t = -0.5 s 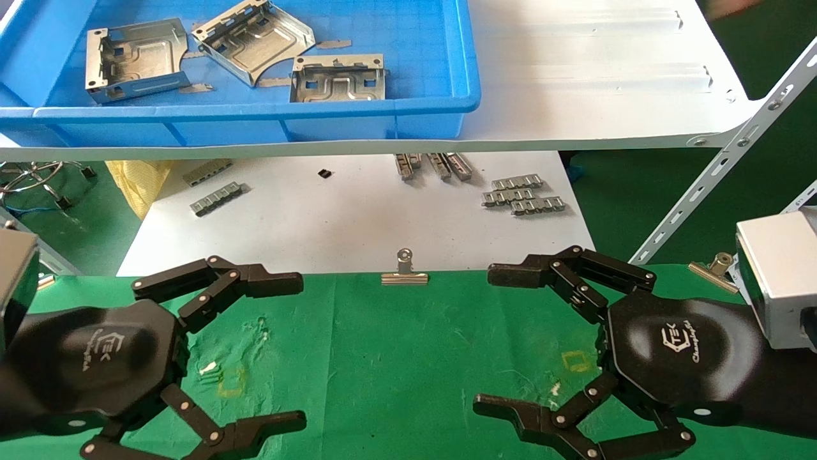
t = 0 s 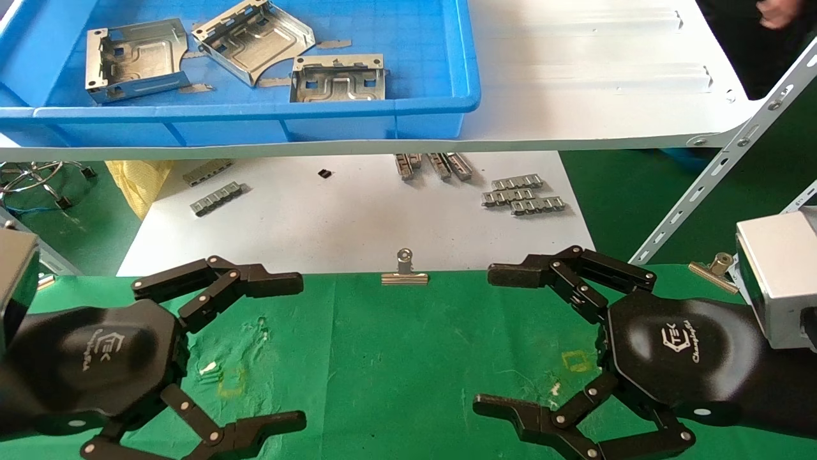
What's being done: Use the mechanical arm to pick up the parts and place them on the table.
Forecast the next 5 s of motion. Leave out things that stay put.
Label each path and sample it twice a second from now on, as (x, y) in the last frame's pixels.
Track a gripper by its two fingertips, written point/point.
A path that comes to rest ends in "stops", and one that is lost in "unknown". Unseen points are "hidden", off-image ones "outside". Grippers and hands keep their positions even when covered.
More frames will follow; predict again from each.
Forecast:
robot's left gripper: (289, 415)/(288, 301) (289, 415)/(288, 301) (289, 415)/(288, 301) (289, 415)/(288, 301) (289, 415)/(288, 301) (289, 415)/(287, 301) (284, 253)/(269, 159) (292, 14)/outside (273, 37)/(228, 1) (259, 37)/(220, 7) (246, 33)/(224, 17)
robot's right gripper: (480, 406)/(488, 276) (480, 406)/(488, 276) (479, 405)/(487, 277) (471, 390)/(478, 285) (460, 360)/(465, 306) (459, 338)/(460, 325) (459, 335)/(459, 328) (459, 335)/(459, 328) (459, 336)/(460, 326) (460, 355)/(464, 310) (469, 385)/(476, 288)

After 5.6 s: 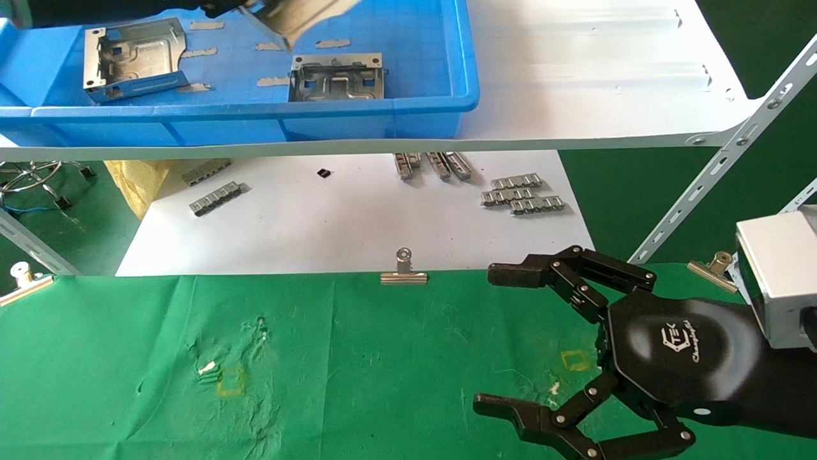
silver metal bracket: (296, 6) (365, 90) (319, 251) (255, 343) (235, 368) (234, 379) stops
robot's left gripper: outside (352, 36)/(348, 24) (312, 229)/(311, 218) (250, 311)/(251, 302) (236, 339)/(237, 330) (229, 344)/(230, 331) (244, 323)/(240, 291) (248, 331)/(241, 278) (267, 330)/(257, 268) (281, 334)/(271, 264) (288, 358)/(280, 272)

